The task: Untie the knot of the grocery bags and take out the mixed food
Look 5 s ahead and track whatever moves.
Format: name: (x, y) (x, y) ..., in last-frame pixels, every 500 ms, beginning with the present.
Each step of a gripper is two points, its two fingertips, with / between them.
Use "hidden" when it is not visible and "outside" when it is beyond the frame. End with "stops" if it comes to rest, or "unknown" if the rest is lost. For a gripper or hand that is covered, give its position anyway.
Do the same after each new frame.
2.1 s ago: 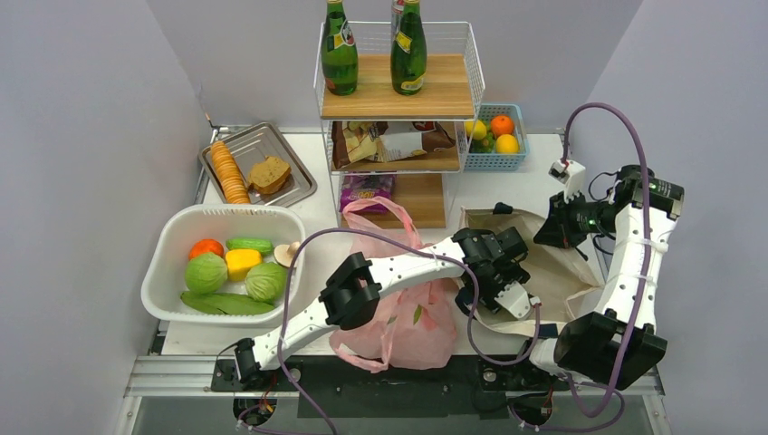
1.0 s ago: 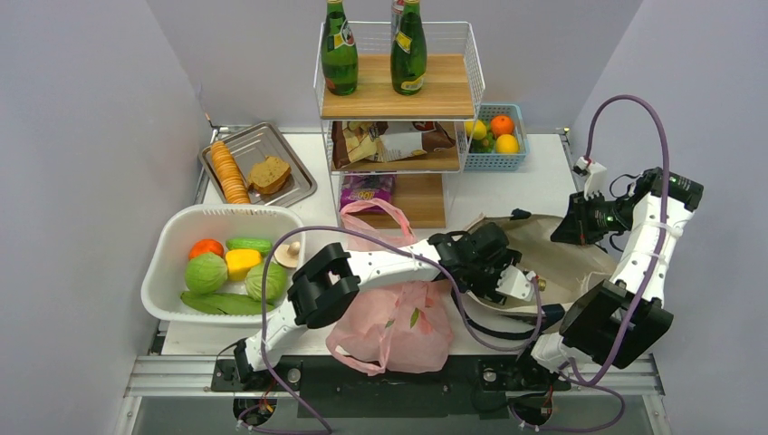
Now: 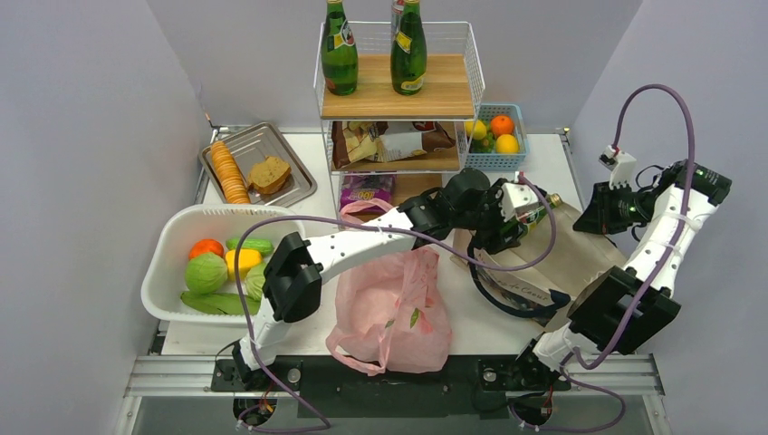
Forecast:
green glass bottle: (520, 222) (548, 198) (564, 174) (554, 135) (529, 84) (483, 54) (456, 59) (446, 63) (444, 64) stops
robot's left gripper: (510, 216)/(519, 242) (531, 198)/(543, 224) (560, 165)/(574, 195) (547, 133)/(568, 161) (517, 73)/(545, 100) (466, 43)/(497, 65) (443, 53)/(473, 72) (432, 57)/(462, 74) (429, 56)/(462, 74) (425, 56)/(460, 74) (419, 62)/(454, 81)
robot's right gripper: (574, 227)/(577, 226) (584, 225)/(601, 223) (588, 203)/(621, 200) (592, 192)/(628, 189) (593, 194)/(628, 191) (593, 194)/(629, 192) (592, 194)/(629, 192) (589, 196)/(626, 192) stops

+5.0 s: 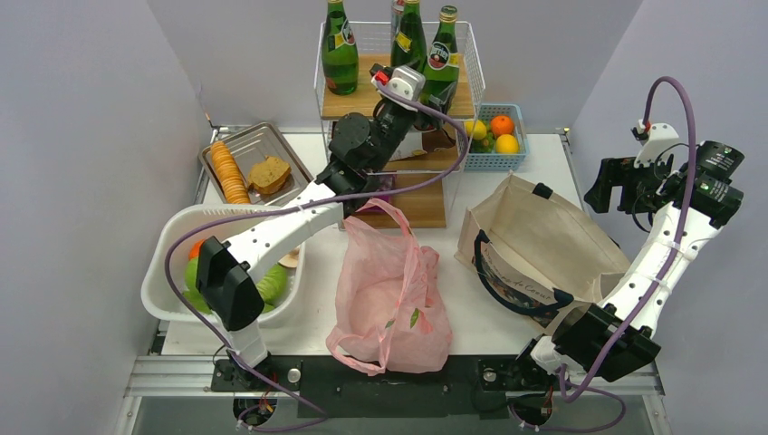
pink plastic bag: (391, 302) (391, 302) (391, 302) (391, 302) (391, 302) (380, 306) (409, 271) (433, 243) (429, 254) (436, 247) (438, 223)
robot's left gripper: (418, 62)/(454, 81) (417, 83)/(450, 108) (411, 125)/(434, 161) (383, 199)/(396, 233) (403, 273)/(400, 317) (398, 311)/(381, 343) (387, 314)/(386, 317) (425, 250)/(425, 254) (449, 270)/(449, 274) (411, 233)/(409, 266) (444, 237)/(441, 278)
robot's right gripper: (586, 197)/(623, 193) (585, 198)/(621, 194) (569, 212)/(603, 202) (578, 221)/(596, 214) (567, 191)/(604, 182) (532, 195)/(567, 183) (497, 245)/(523, 228) (451, 267)/(468, 221) (412, 282)/(414, 232) (434, 245)/(435, 242) (426, 203)/(427, 202)

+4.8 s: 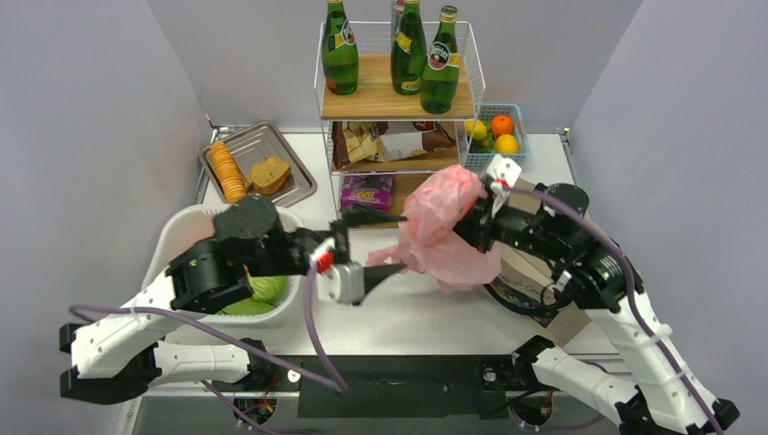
pink plastic bag: (443, 230) (427, 210) (421, 210) (422, 199) (422, 221) (420, 240) (426, 242) (509, 205) (545, 231) (550, 270) (581, 273)
beige canvas tote bag: (542, 257) (542, 257) (542, 257) (542, 257) (542, 257) (542, 257) (542, 257) (542, 257) (542, 257) (544, 258) (571, 259)
robot's left gripper: (409, 219)/(410, 262) (452, 217)/(453, 250) (429, 206)/(434, 234) (417, 196)/(418, 204) (404, 203)/(405, 207) (425, 230)/(425, 234) (433, 222)/(433, 234) (386, 135)/(405, 166) (391, 152)/(408, 182) (343, 152)/(368, 171) (277, 160)/(306, 166)
robot's right gripper: (439, 218)/(441, 216) (416, 213)/(417, 211) (415, 222)/(416, 220) (416, 242)/(418, 231) (461, 247)/(480, 195) (420, 255)/(425, 200) (439, 224)/(440, 220) (561, 187)/(566, 184) (577, 229)/(580, 227) (552, 267)/(557, 263) (602, 284)/(640, 285)

